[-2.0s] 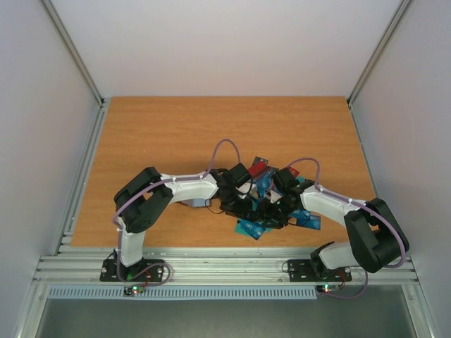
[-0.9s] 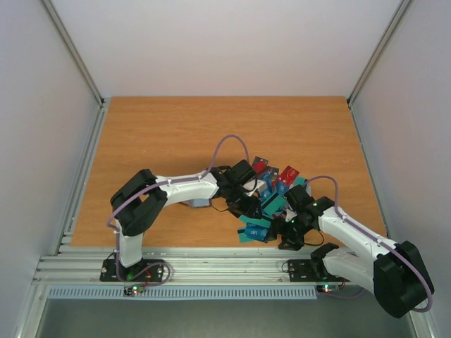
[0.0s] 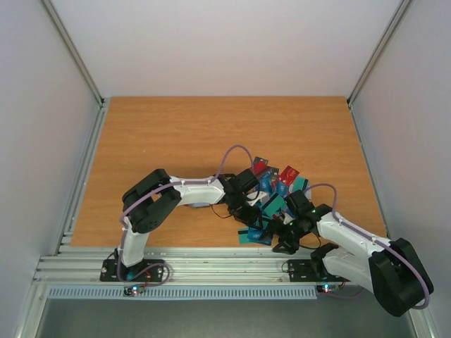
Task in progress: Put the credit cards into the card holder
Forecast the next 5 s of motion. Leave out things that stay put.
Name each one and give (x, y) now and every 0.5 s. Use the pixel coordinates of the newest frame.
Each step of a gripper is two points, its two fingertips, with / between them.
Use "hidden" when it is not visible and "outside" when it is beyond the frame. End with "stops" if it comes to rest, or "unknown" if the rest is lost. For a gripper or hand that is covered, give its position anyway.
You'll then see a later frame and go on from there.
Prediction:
robot's left gripper: (257, 227)/(263, 230) (257, 232)/(263, 235) (259, 232)/(264, 235) (259, 233)/(264, 236) (260, 236)/(264, 237) (261, 237)/(264, 238) (262, 238)/(265, 239) (262, 238)/(265, 238) (263, 238)/(266, 239) (259, 239)/(263, 240) (248, 238)/(254, 241)

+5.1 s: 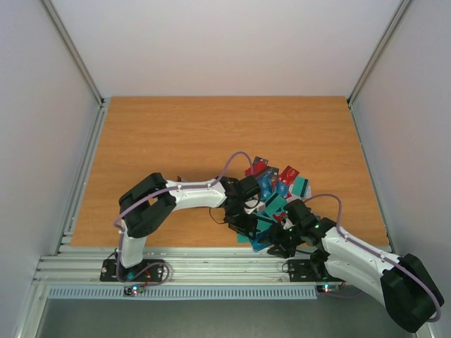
robot's left gripper: (249, 236)/(256, 240) (251, 240)/(257, 244) (253, 251)/(259, 253) (254, 251)/(260, 253) (252, 231)/(259, 234) (250, 233)/(257, 236) (251, 234)/(258, 237) (251, 235)/(258, 237) (250, 237)/(258, 237) (255, 239)/(263, 237) (250, 242)/(257, 240)
robot's right gripper: (259, 244)/(269, 249) (258, 244)/(268, 250) (257, 244)/(268, 250) (260, 247)/(264, 249) (258, 246)/(262, 248) (250, 243)/(256, 246) (252, 244)/(262, 249) stops

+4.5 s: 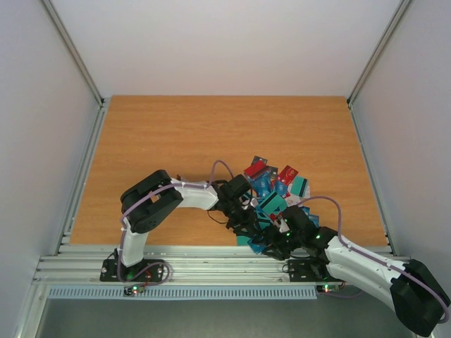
robot's left gripper: (256, 239)/(263, 237) (250, 242)/(257, 241) (246, 248)/(253, 248) (250, 236)/(256, 236) (249, 239)/(256, 240) (250, 240)/(256, 241) (253, 243)/(258, 243) stops
robot's right gripper: (254, 244)/(264, 248) (255, 245)/(263, 248) (255, 245)/(263, 248) (255, 245)/(262, 248) (255, 245)/(262, 249) (255, 245)/(261, 248) (258, 245)/(265, 248) (264, 244)/(269, 247) stops

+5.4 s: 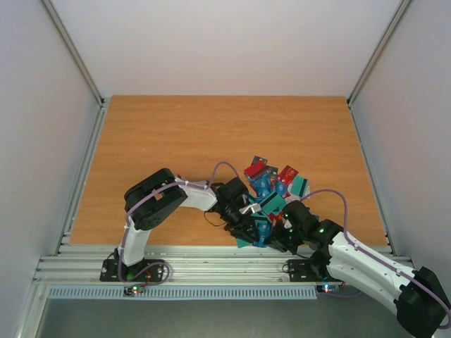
blue VIP credit card: (262, 235) (262, 218) (256, 188) (239, 157) (230, 151) (221, 144) (213, 157) (207, 178) (207, 186) (196, 184) (188, 189)
robot's left gripper: (254, 243)/(259, 242) (252, 236)/(257, 235) (232, 187)/(239, 186) (209, 155)/(214, 154) (210, 147)/(211, 147) (211, 144)/(211, 144) (212, 144)/(212, 144) (205, 175)/(205, 175) (206, 184)/(206, 184) (194, 181)/(194, 181) (188, 190)/(188, 190)
robot's right gripper: (265, 242)/(266, 243) (264, 228)/(264, 228) (261, 197)/(261, 197) (238, 162)/(238, 162) (228, 156)/(228, 156) (226, 154)/(226, 154) (224, 154)/(224, 152) (229, 162)/(234, 160) (226, 174)/(230, 173) (213, 180)/(218, 179) (199, 182)/(203, 182)

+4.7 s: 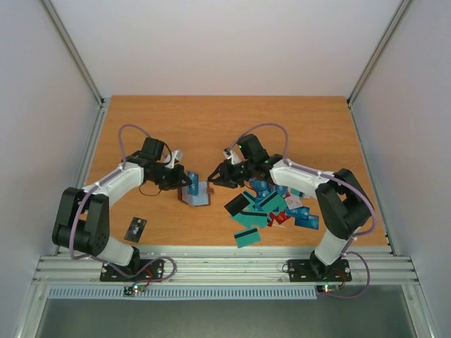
blue VIP credit card: (192, 184) (186, 191) (184, 192) (186, 191) (185, 190) (185, 188) (187, 187) (188, 190) (189, 195) stops
robot's left gripper: (192, 182)/(192, 182) (186, 190)/(186, 190) (185, 191)/(185, 191) (187, 190)/(187, 190) (184, 190)/(184, 190) (185, 186)/(185, 186) (187, 187)/(187, 187) (189, 191)/(189, 191) (189, 195)/(189, 195) stops
robot's right gripper: (209, 182)/(213, 182) (196, 185)/(199, 185) (196, 191)/(199, 191) (200, 197)/(204, 197) (202, 196)/(205, 196) (202, 196)/(205, 196) stops

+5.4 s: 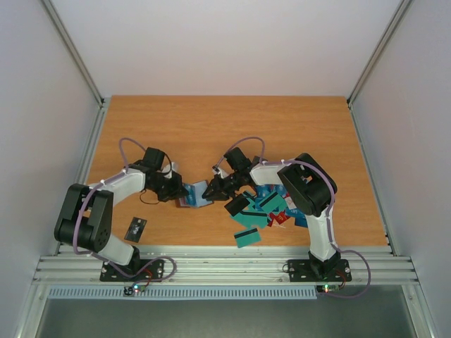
blue VIP credit card: (189, 195) (190, 194) (194, 193) (198, 194) (200, 194) (201, 194) (192, 199) stops
brown card holder: (194, 194) (194, 194) (195, 194) (198, 194) (198, 194) (196, 195) (187, 198) (184, 197) stops
robot's left gripper: (189, 193)/(189, 193) (191, 193)/(191, 193) (194, 193)/(194, 193) (198, 193)/(198, 193) (199, 193)/(199, 193) (198, 195)/(202, 193) (189, 198)/(199, 195) (184, 197)/(200, 194) (184, 196)/(197, 194) (186, 193)/(188, 193) (186, 200)/(186, 200)
robot's right gripper: (204, 199)/(207, 199) (204, 200)/(207, 200) (209, 189)/(214, 189) (216, 191)/(220, 191) (217, 194)/(221, 194) (217, 195)/(220, 195) (215, 196)/(218, 196) (217, 198)/(221, 199) (210, 200)/(214, 199) (197, 194)/(201, 194) (195, 200)/(199, 200)

